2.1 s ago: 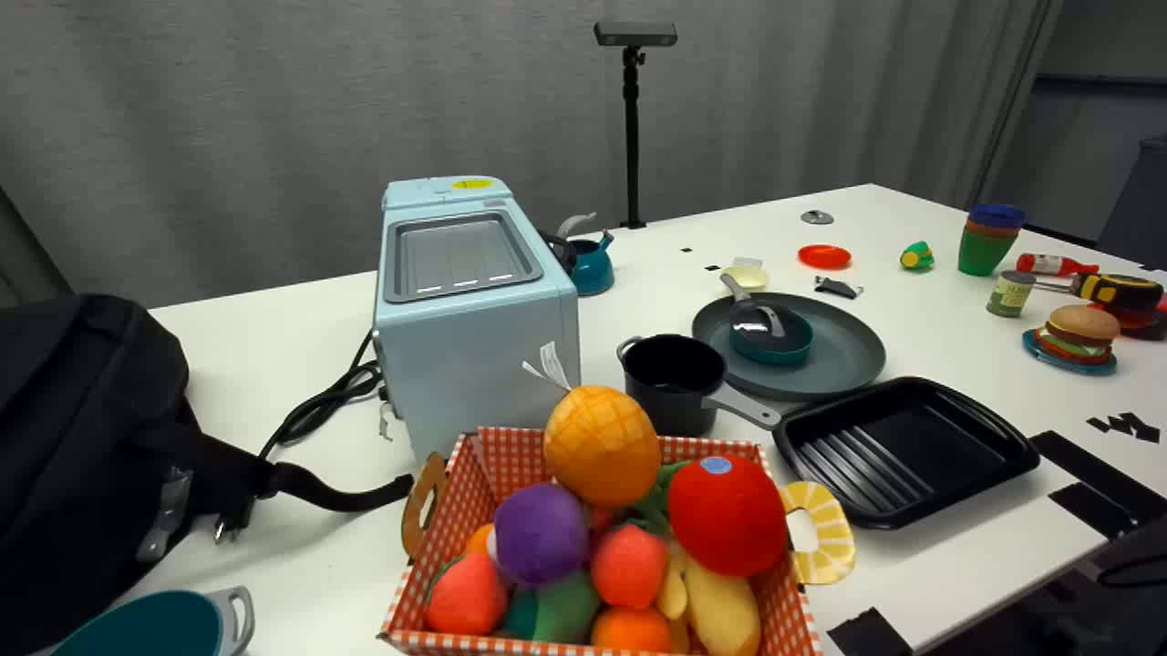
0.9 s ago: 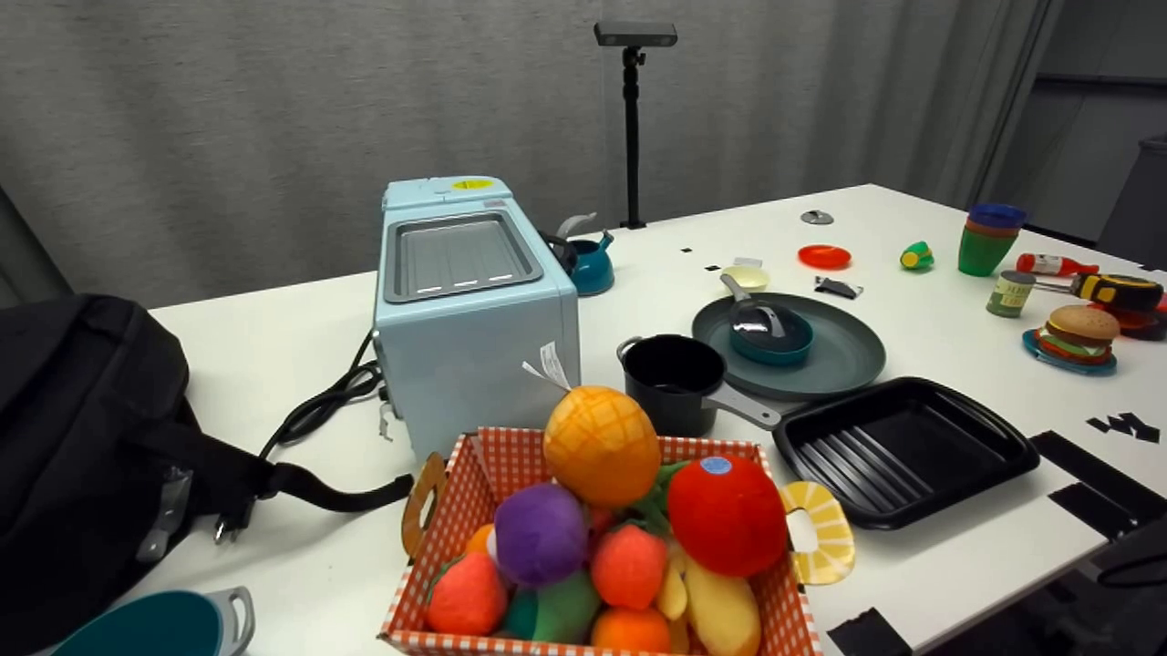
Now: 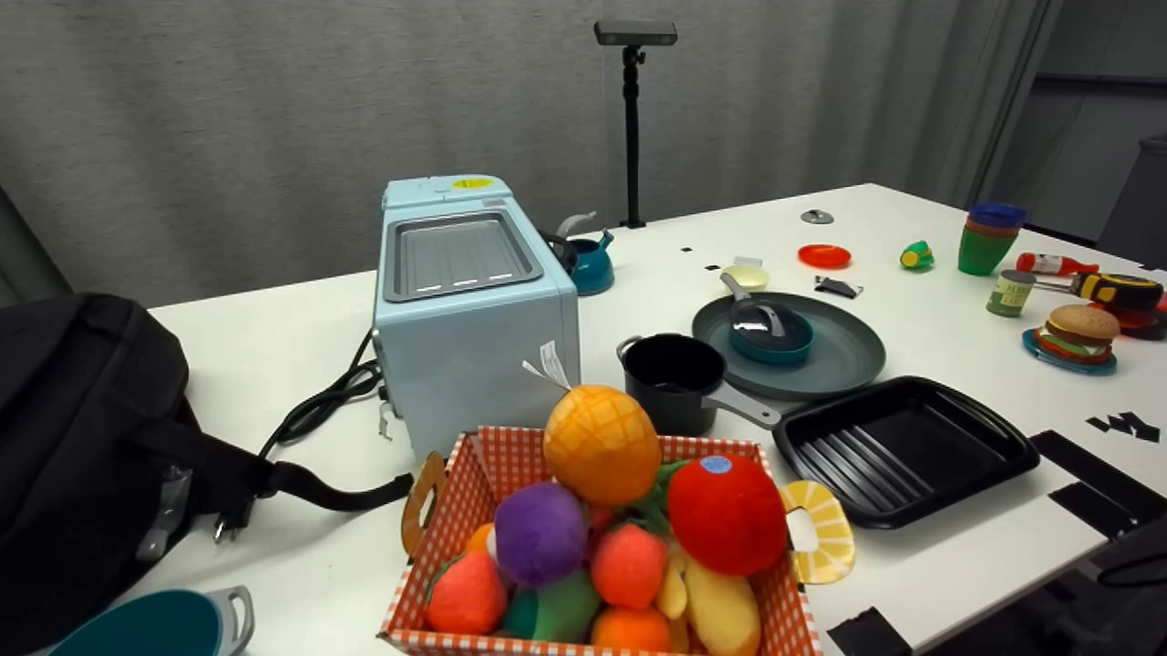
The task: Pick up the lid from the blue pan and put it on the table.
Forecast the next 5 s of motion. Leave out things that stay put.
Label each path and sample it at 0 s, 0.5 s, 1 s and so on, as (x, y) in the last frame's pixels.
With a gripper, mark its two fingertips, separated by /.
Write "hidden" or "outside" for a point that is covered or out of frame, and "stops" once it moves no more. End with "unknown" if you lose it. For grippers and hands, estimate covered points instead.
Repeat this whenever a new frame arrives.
gripper: outside outside outside outside outside outside (1155, 151)/outside (1030, 203)/(1017, 230) (988, 223)/(968, 250) (988, 222)/(968, 249) (979, 224)/(951, 247)

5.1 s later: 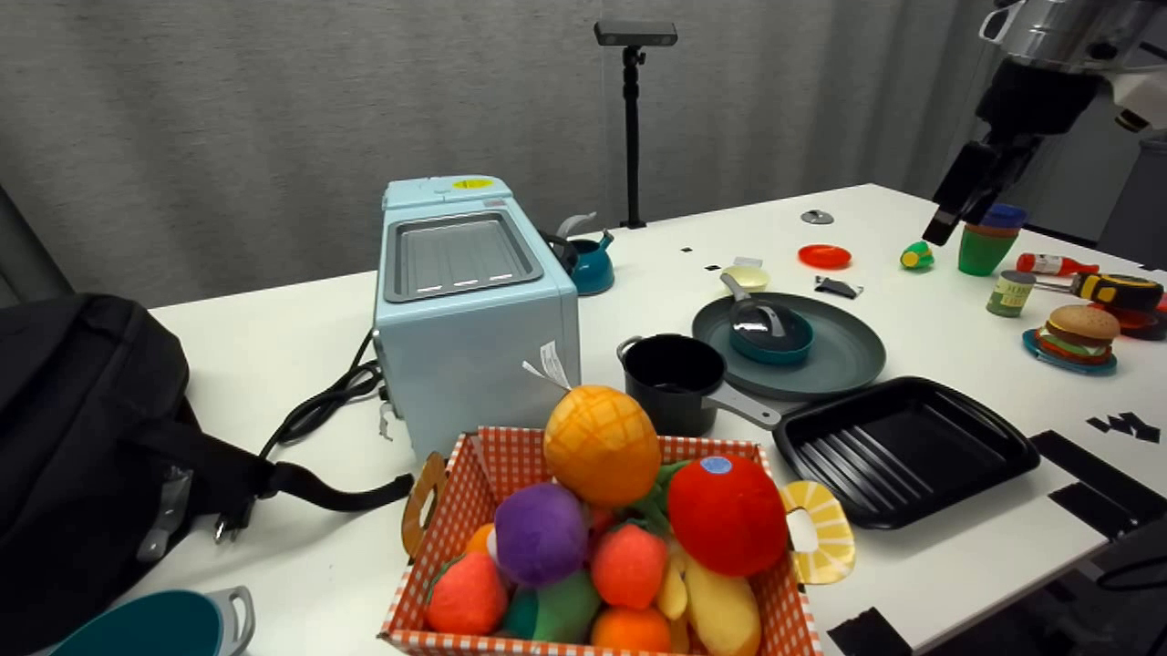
small glass lid with gray handle: (770, 326) (770, 326) (770, 326) (770, 326) (770, 326) (764, 322) (759, 319) (763, 304) (774, 281) (821, 255) (881, 248)
gripper: (967, 221)/(935, 241) (914, 228)/(866, 237) (863, 270)/(812, 274) (825, 287)/(773, 289) (805, 301)/(754, 302) (787, 320)/(746, 321) (763, 315)/(751, 315) (765, 305)/(757, 305) (775, 278)/(768, 278) (823, 247)/(814, 247) (894, 235)/(885, 236)

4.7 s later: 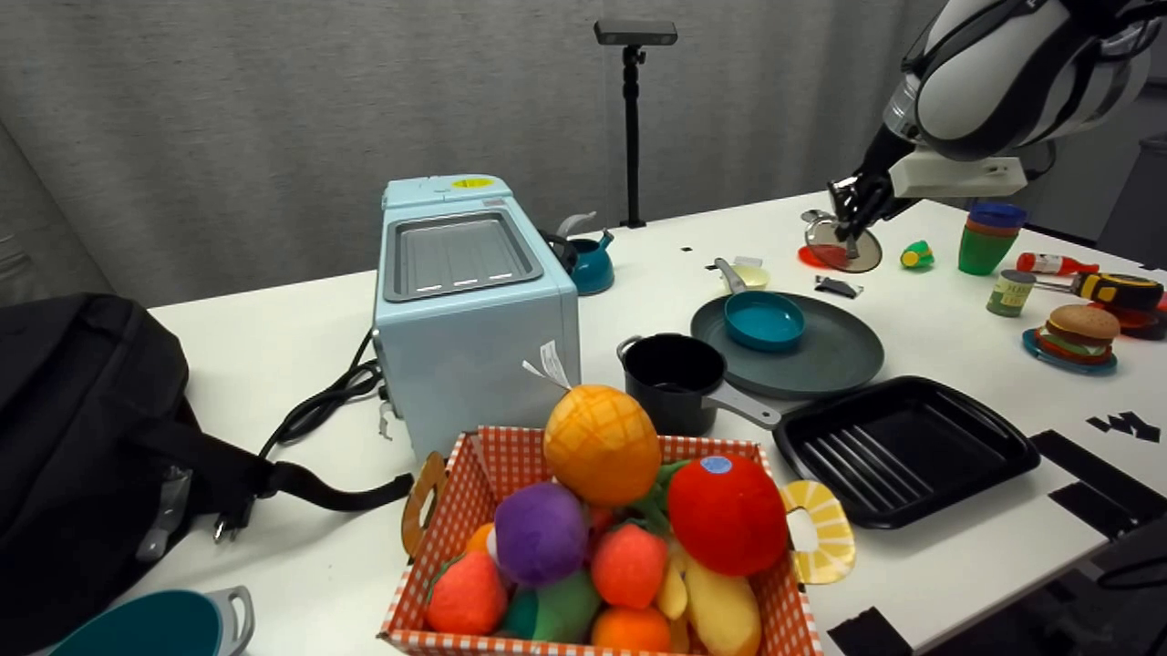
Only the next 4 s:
small glass lid with gray handle: (842, 246) (900, 249) (925, 280) (943, 312) (960, 331) (955, 340) (950, 349) stops
gripper: (848, 238)/(840, 239) (909, 242)/(900, 242) (932, 272)/(922, 272) (951, 306)/(940, 305) (968, 323)/(958, 323) (984, 321)/(945, 321) (982, 302)/(917, 302) (921, 280)/(861, 281) (891, 251)/(832, 251)

